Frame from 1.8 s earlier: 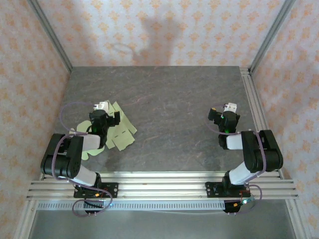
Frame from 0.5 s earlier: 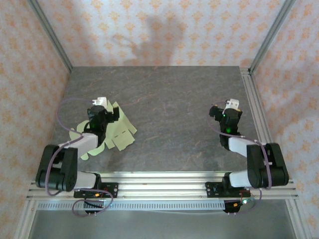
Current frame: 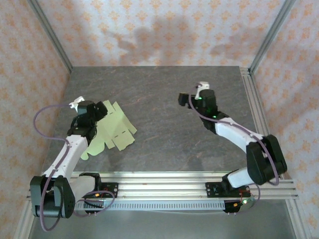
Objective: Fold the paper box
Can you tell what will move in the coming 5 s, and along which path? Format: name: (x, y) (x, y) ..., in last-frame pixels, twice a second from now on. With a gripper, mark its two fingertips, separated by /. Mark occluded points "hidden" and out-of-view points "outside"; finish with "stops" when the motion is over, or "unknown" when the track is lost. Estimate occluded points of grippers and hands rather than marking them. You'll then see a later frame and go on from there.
light green paper box blank: (104, 129) (104, 129) (104, 129) (105, 129) (136, 126) (156, 121) (156, 119) (153, 120) stops
robot's left gripper: (83, 116)/(99, 105) (78, 125)/(91, 112) (80, 128)/(94, 116) (81, 129)/(96, 118) (96, 130)/(111, 121) (125, 128)/(136, 122) (141, 126)/(150, 121) (143, 125)/(149, 122) (143, 127)/(145, 126) stops
robot's right gripper: (182, 94)/(199, 95) (134, 110)/(148, 107) (125, 116)/(133, 114) (125, 119)/(125, 119) (156, 112)/(156, 112) (178, 114)/(178, 114) (176, 113)/(176, 113) (175, 105)/(186, 104) (177, 111)/(180, 112) (170, 114)/(172, 114) (170, 114)/(172, 113)

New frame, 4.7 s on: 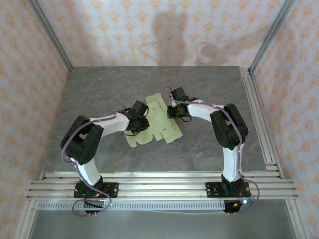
robot's left gripper: (143, 127)/(145, 127) (143, 127)/(145, 126) (144, 127)/(145, 127) (144, 127)/(145, 127) (140, 127)/(150, 123) (141, 101)/(157, 96) (154, 88)/(171, 86) (157, 94)/(172, 93) (160, 99)/(168, 97) (164, 100)/(165, 100) (163, 100)/(167, 99)
robot's right gripper: (169, 114)/(172, 114) (173, 114)/(179, 112) (170, 110)/(179, 108) (173, 116)/(176, 115) (173, 116)/(173, 116) (172, 115)/(172, 115) (170, 111)/(170, 111) (170, 111)/(170, 110) stops

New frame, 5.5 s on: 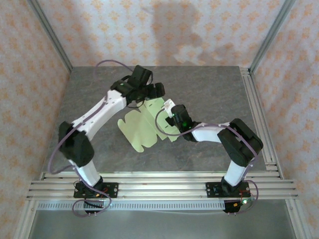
light green paper box blank: (149, 122) (149, 115) (147, 117) (147, 116) (147, 116) (147, 117) (147, 117) (147, 117) (149, 120) stops
robot's left gripper: (146, 95)/(161, 91) (113, 104)/(123, 98) (123, 101)/(129, 98) (131, 103)/(136, 100) (133, 106)/(140, 103) (136, 109)/(139, 108) (139, 113)/(140, 112) (139, 114)/(141, 114) (132, 109)/(135, 108) (139, 107)/(140, 107) (142, 115)/(143, 115)

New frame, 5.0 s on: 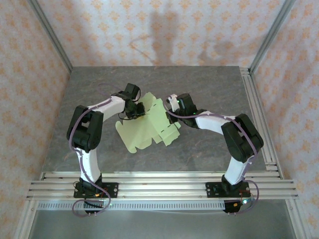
light green paper box blank: (148, 122) (149, 123) (151, 124) (154, 126) (157, 129) (158, 129) stops
robot's left gripper: (142, 115)/(143, 115) (145, 117)/(146, 116) (141, 113)/(147, 111) (123, 107)/(136, 100) (118, 107)/(131, 99) (122, 109)/(134, 102) (124, 109)/(136, 103) (130, 105)/(139, 101) (135, 104)/(143, 102) (139, 107)/(146, 105) (144, 110)/(150, 108)

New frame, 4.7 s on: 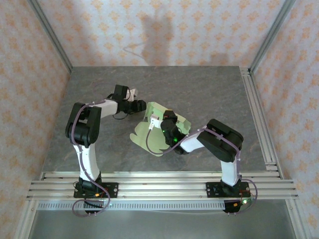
robot's left gripper: (140, 109)/(146, 107) (144, 109)/(150, 108) (144, 109)/(150, 109) (143, 110)/(150, 111) (144, 111)/(150, 112) (142, 110)/(148, 111) (142, 109)/(148, 111) (140, 109)/(148, 110) (135, 109)/(143, 110) (125, 106)/(135, 106) (123, 106)/(135, 107)
robot's right gripper: (168, 110)/(168, 110) (169, 110)/(169, 110) (168, 110)/(168, 110) (168, 111)/(168, 110) (167, 111)/(167, 111) (166, 109)/(166, 109) (166, 111)/(166, 110) (165, 107)/(165, 107) (162, 103)/(162, 103) (160, 106)/(160, 106) (162, 110)/(162, 110)

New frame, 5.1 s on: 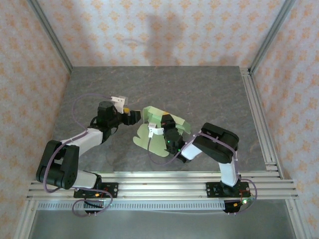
robot's left gripper: (129, 109)/(140, 112) (132, 111)/(141, 114) (142, 111)/(149, 115) (147, 115)/(152, 120) (151, 115)/(155, 119) (152, 115)/(156, 118) (155, 116)/(157, 118) (155, 116)/(156, 116) (154, 115)/(154, 115) (148, 111)/(149, 111) (148, 113)/(148, 113)
robot's right gripper: (166, 113)/(166, 113) (169, 114)/(169, 114) (169, 114)/(169, 114) (169, 114)/(169, 114) (170, 114)/(170, 114) (170, 114)/(170, 114) (170, 115)/(170, 115) (171, 115)/(171, 114) (169, 117)/(170, 111) (162, 118)/(169, 107) (160, 110)/(176, 99)

